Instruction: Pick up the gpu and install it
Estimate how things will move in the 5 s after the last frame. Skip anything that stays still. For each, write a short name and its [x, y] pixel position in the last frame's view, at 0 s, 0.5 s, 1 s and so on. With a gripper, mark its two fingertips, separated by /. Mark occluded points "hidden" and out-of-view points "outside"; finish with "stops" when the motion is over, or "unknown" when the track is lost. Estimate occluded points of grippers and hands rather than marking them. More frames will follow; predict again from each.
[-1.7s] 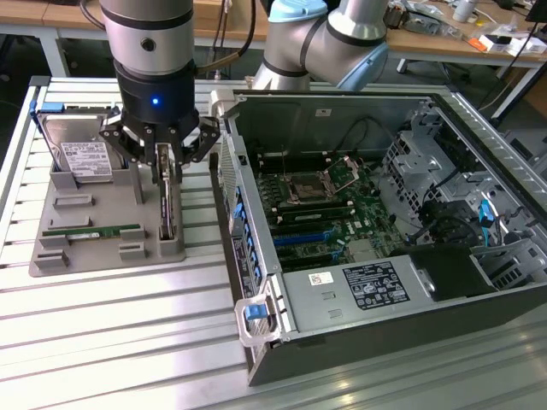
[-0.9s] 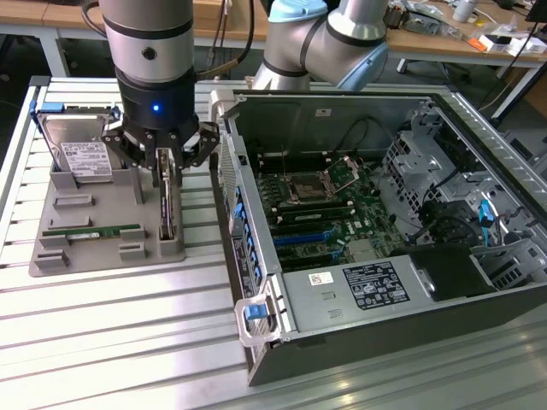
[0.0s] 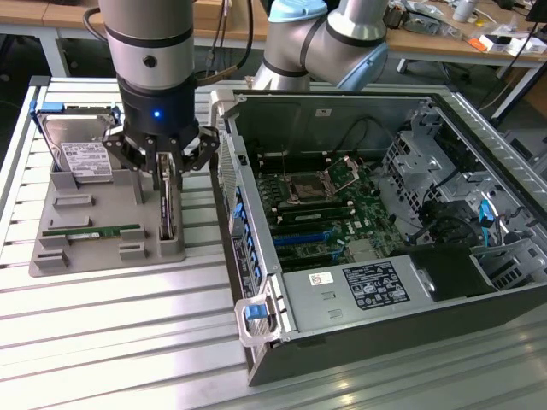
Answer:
gripper: [180, 187]/[160, 188] [180, 189]/[160, 190] [180, 191]/[160, 191] [180, 192]/[160, 193] [180, 194]/[161, 195] [180, 195]/[161, 196] [180, 197]/[161, 197] [179, 198]/[160, 199] [184, 197]/[154, 198] [182, 201]/[153, 202] [181, 206]/[153, 208]

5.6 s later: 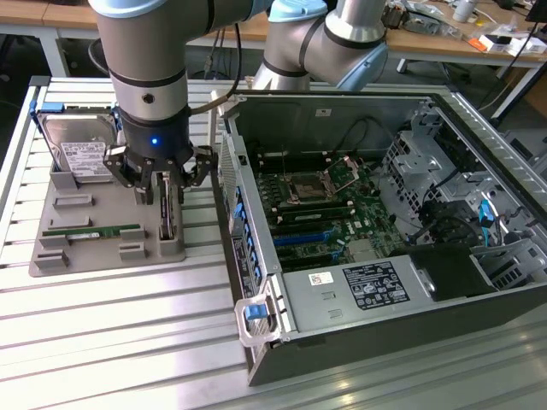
gripper: [181, 201]/[153, 203] [173, 202]/[161, 203] [173, 202]/[161, 203] [173, 202]/[161, 203] [173, 202]/[161, 202] [172, 198]/[161, 198] [172, 196]/[161, 196] [172, 194]/[160, 194] stops

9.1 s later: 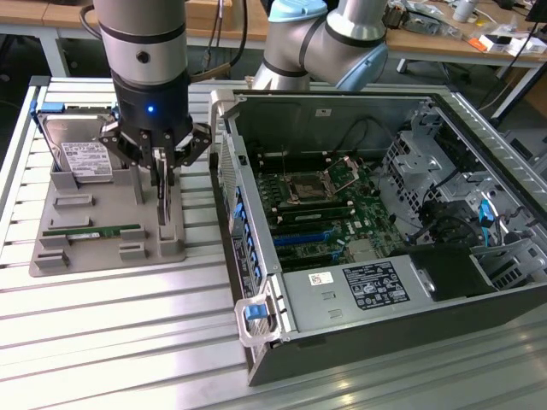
graphics card: [162, 179] [162, 178] [162, 177] [162, 176] [162, 175] [162, 173] [162, 172] [161, 171] stops
gripper: [171, 183]/[159, 183] [171, 181]/[159, 182] [171, 180]/[159, 181] [171, 179]/[159, 179] [171, 177]/[158, 177] [171, 176]/[158, 176] [170, 174]/[158, 174] [170, 172]/[158, 173] [170, 171]/[158, 171] stops

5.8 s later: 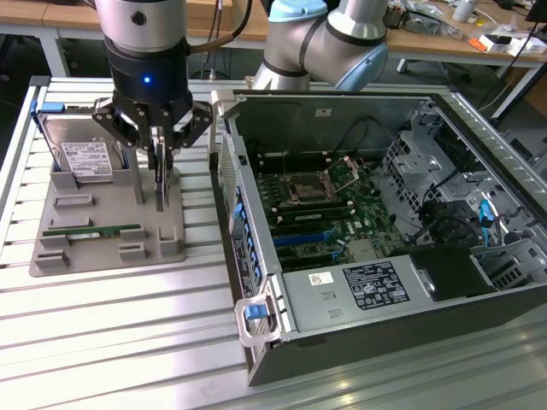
graphics card: [161, 166] [161, 164] [160, 163] [160, 161] [160, 160] [160, 159] [160, 157] [160, 155] stops
gripper: [170, 166]/[157, 167] [170, 165]/[157, 165] [170, 164]/[157, 164] [169, 162]/[157, 162] [169, 160]/[157, 160] [169, 158]/[156, 158] [169, 157]/[156, 157] [169, 155]/[156, 155] [169, 154]/[156, 154] stops

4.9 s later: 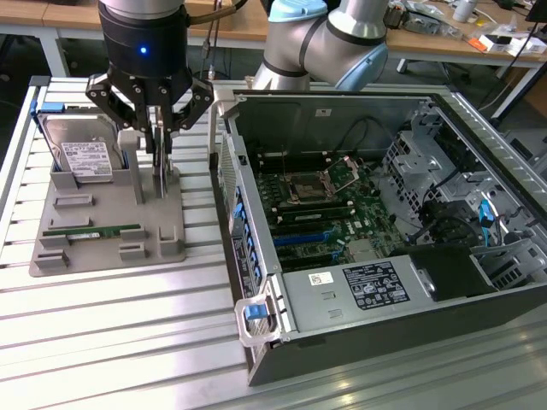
graphics card: [159, 152] [159, 151] [159, 150] [159, 149] [159, 149] [159, 149] [159, 147] [159, 146] [159, 143] [159, 141] [158, 139]
gripper: [169, 150]/[155, 150] [169, 149]/[155, 149] [168, 148]/[155, 148] [168, 147]/[155, 148] [168, 148]/[155, 148] [168, 147]/[155, 147] [168, 144]/[155, 144] [168, 142]/[155, 142] [168, 140]/[154, 140] [168, 138]/[154, 138] [168, 135]/[154, 135]

